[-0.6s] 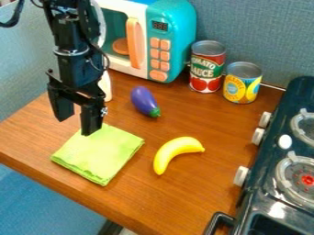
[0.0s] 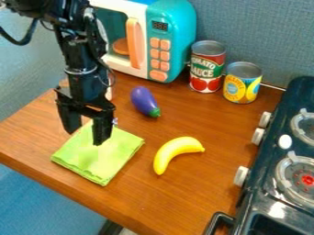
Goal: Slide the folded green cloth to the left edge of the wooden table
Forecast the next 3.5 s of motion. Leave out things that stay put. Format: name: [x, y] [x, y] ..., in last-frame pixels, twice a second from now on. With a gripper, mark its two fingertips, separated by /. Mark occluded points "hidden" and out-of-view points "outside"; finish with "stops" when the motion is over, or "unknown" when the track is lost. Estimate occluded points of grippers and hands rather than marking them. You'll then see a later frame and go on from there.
folded green cloth: [98, 151] [98, 149] [98, 148] [78, 129] [70, 126] [26, 144] stops
black robot gripper: [73, 131]/[101, 143] [77, 139]/[104, 151] [81, 146]/[107, 160] [62, 126]/[88, 139] [54, 122]/[80, 135] [5, 141]/[34, 152] [7, 137]/[38, 148] [16, 131]/[47, 142]

